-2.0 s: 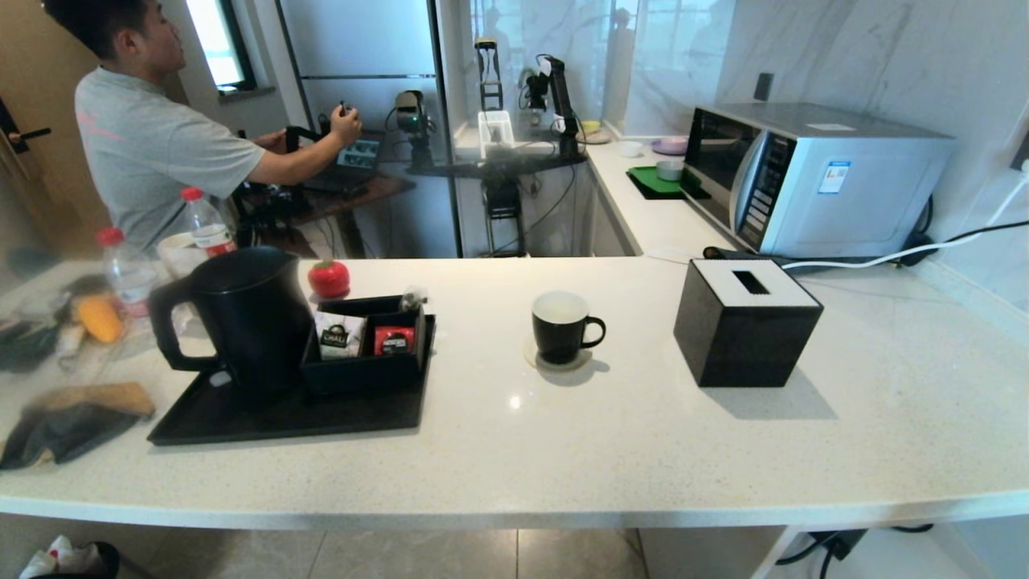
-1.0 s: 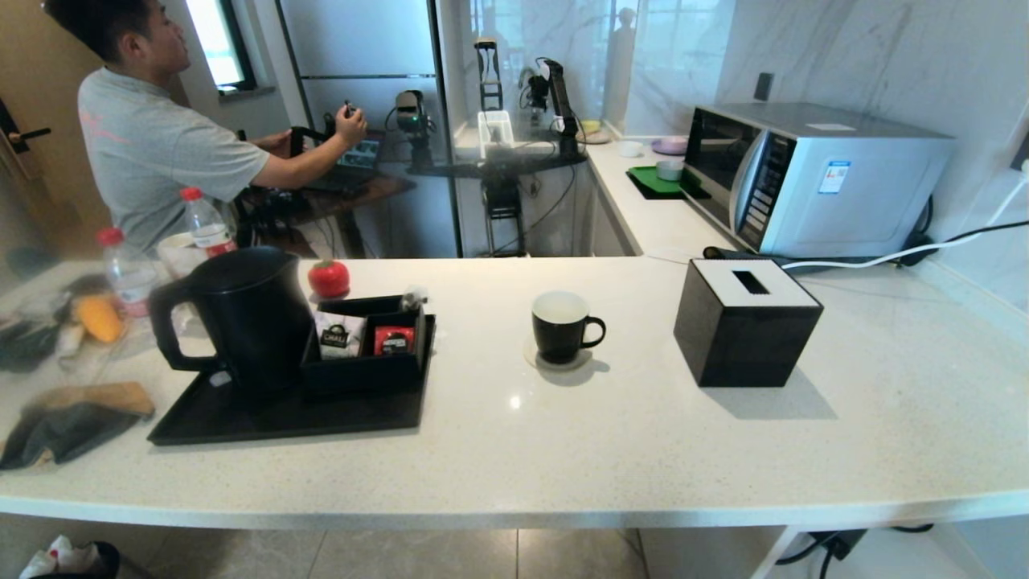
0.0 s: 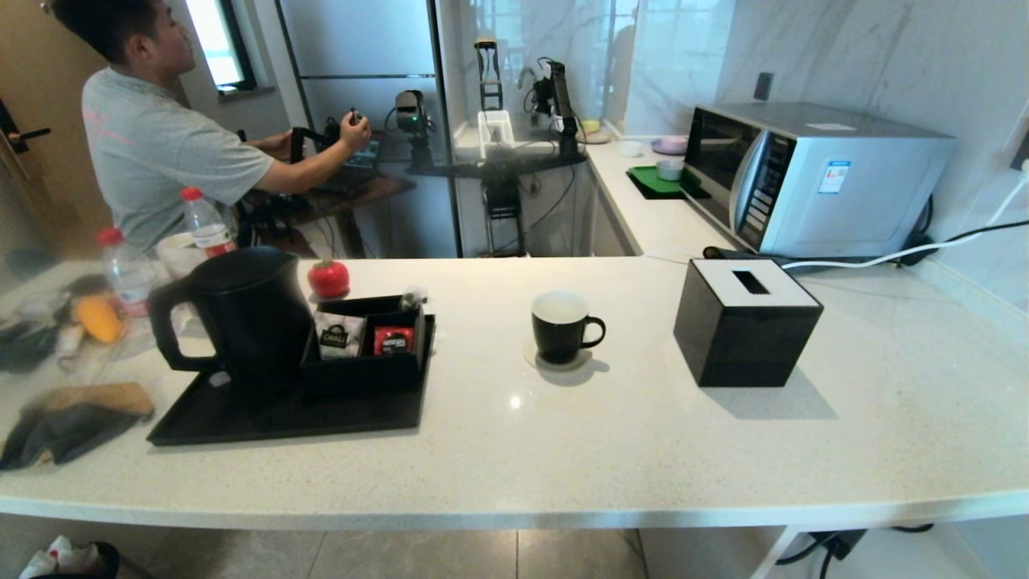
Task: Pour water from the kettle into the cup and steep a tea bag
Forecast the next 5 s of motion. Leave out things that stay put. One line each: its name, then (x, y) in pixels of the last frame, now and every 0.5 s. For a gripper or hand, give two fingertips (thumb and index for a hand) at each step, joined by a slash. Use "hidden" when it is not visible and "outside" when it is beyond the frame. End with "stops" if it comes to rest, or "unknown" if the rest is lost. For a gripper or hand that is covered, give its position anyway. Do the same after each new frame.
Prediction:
human hand on the right: (349, 114)/(365, 117) (350, 109)/(366, 113) (350, 108)/(367, 111) (324, 109)/(340, 111) (295, 119)/(310, 122) (284, 138)/(300, 141) (284, 145)/(301, 149) (284, 150)/(303, 154) (285, 153)/(304, 158) outside outside
human hand on the left: (291, 134)/(299, 130) (293, 134)/(301, 130) (293, 134)/(301, 130) (258, 131)/(267, 130) (226, 154)/(236, 154) outside outside outside outside (249, 174)/(262, 162) (271, 161)/(284, 149)
robot's left gripper: outside outside (30, 395)/(114, 375) (59, 386)/(157, 366) (49, 383)/(152, 358) (46, 389)/(150, 357) (52, 378)/(152, 343) (65, 379)/(161, 343) (72, 393)/(171, 357) (92, 375)/(186, 343) (102, 360)/(192, 330)

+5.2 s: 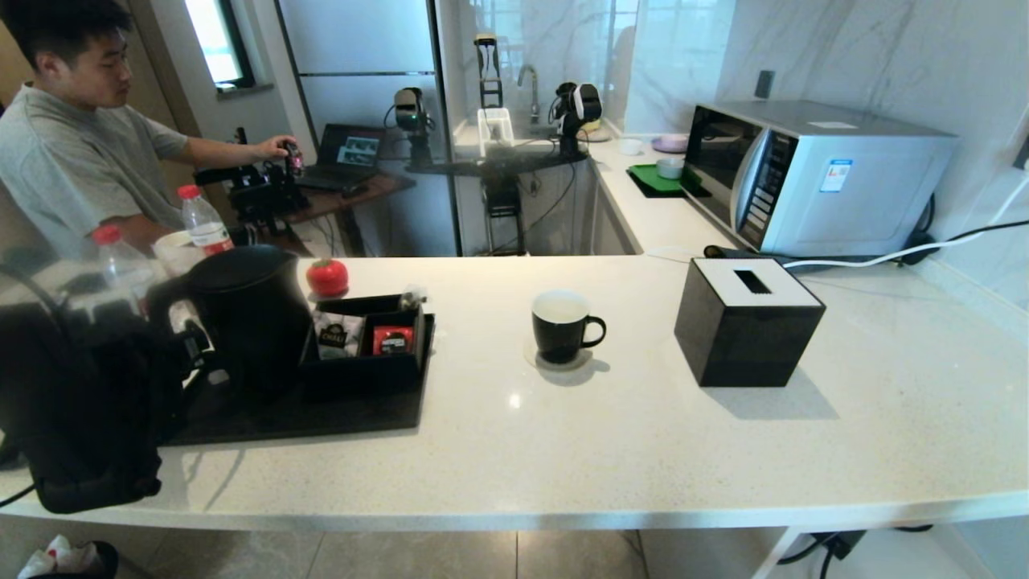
white paper cup: (182, 259) (182, 259) (182, 259) (182, 259) (182, 259) (182, 259) (184, 221) (187, 163) (179, 110) (145, 78) (138, 72)
human hand on the right: outside outside outside outside outside (159, 235)/(174, 227) (165, 201)/(182, 194) (173, 150)/(194, 145) (169, 104)/(190, 99) (139, 78)/(151, 65) (133, 77)/(141, 59)
human hand on the left: (285, 153)/(297, 142) (282, 151)/(296, 138) (225, 127)/(237, 115) (139, 95)/(141, 82) (155, 111)/(161, 99) outside outside outside outside outside outside
robot's left gripper: (101, 355)/(190, 325) (104, 337)/(191, 311) (114, 321)/(199, 299) (115, 313)/(200, 294) (128, 314)/(210, 299) (131, 310)/(211, 299) (122, 304)/(202, 292) (125, 299)/(204, 288) (127, 284)/(205, 274) (144, 274)/(198, 268) (160, 274)/(184, 272)

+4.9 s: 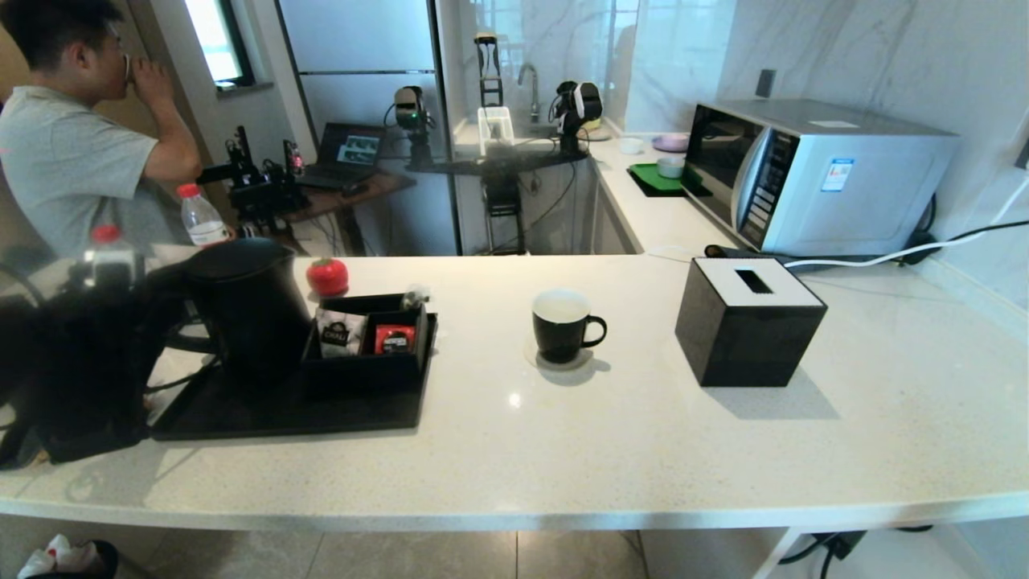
black electric kettle: (238, 310) (234, 312) (225, 310) (201, 305) (183, 304) (168, 302) (164, 321) (208, 338) (259, 356) (307, 361) (345, 318)
white paper cup: (138, 72) (135, 69) (131, 62) (128, 54) (124, 50) (118, 45) (110, 41) (139, 82) (173, 130) (201, 169) hidden
human hand on the right: (133, 77)/(141, 60) (130, 74)/(136, 56) (127, 68)/(130, 49) (124, 63)/(127, 42) (121, 60)/(121, 37) (116, 56)/(113, 31) (110, 52)/(106, 25) (133, 87)/(140, 69) (160, 128)/(181, 120) (182, 161)/(214, 161) outside
robot's left gripper: (160, 274)/(184, 271) (160, 276)/(184, 274) (147, 273)/(171, 269) (103, 271)/(130, 265) (73, 267)/(103, 261) (50, 258)/(82, 253) (40, 268)/(75, 263) (79, 266)/(113, 262) (155, 285)/(187, 284) (222, 273)/(252, 276) (248, 230)/(280, 233)

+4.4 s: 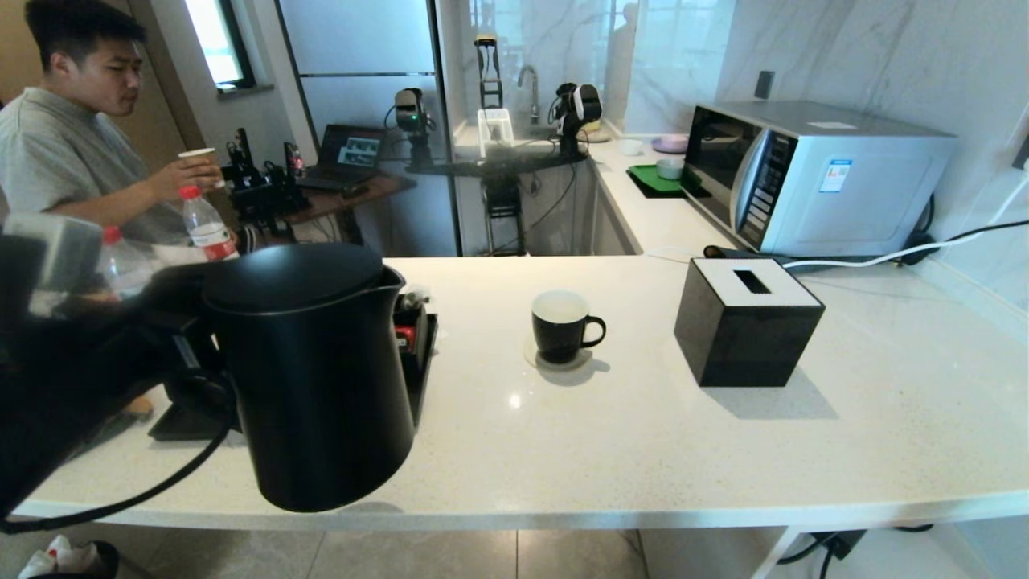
black electric kettle: (299, 370) (337, 327) (375, 288) (414, 277) (447, 278) (454, 290) (456, 298) (458, 305) (461, 310) (462, 306) (462, 299)
white paper cup: (201, 169) hidden hidden (171, 264) (174, 264) (174, 264) (174, 264) (174, 264) (174, 264) hidden hidden
robot's left gripper: (211, 275)/(242, 277) (244, 241)/(275, 244) (287, 211)/(317, 213) (337, 200)/(364, 204) (373, 204)/(398, 209) (388, 211)/(411, 216) (392, 225)/(415, 231) (398, 232)/(419, 239) (405, 238)/(426, 245) (406, 230)/(427, 239) (411, 224)/(431, 233)

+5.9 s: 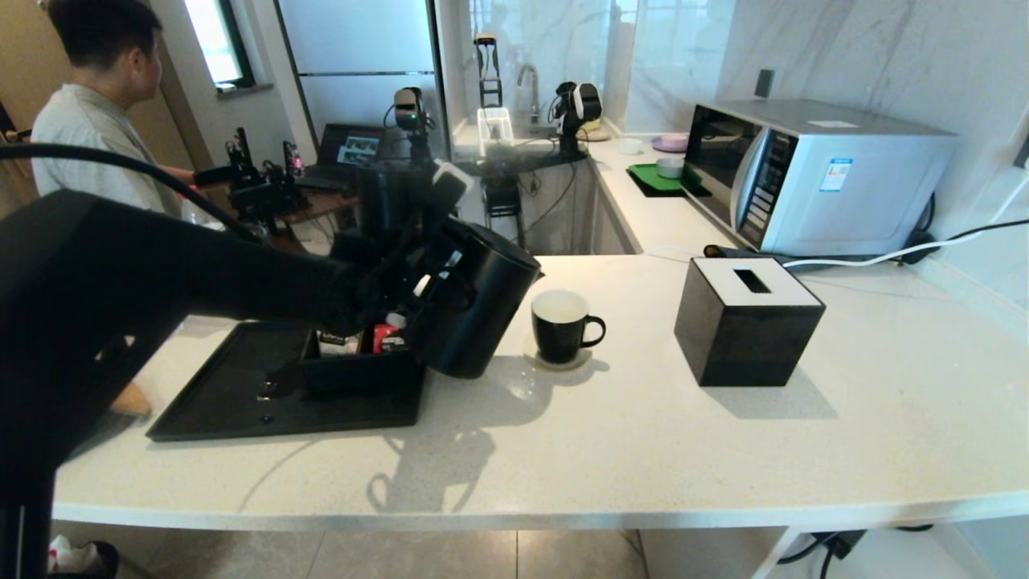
robot's left gripper: (418, 216)/(437, 228) (421, 217)/(439, 229) (427, 212)/(444, 225) (439, 209)/(455, 222) (444, 213)/(460, 226) (443, 216)/(458, 230) (442, 212)/(456, 227) stops

